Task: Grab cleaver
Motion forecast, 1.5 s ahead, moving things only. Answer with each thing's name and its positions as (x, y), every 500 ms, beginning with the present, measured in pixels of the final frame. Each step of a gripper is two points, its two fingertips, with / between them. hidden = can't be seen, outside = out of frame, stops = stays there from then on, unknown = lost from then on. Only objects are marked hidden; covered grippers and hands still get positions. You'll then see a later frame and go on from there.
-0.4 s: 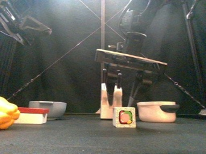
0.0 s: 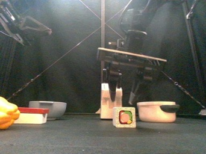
right gripper: (113, 102)/(130, 104) (98, 63)/(112, 67) (94, 65)/(106, 67) (96, 69)/(106, 70)

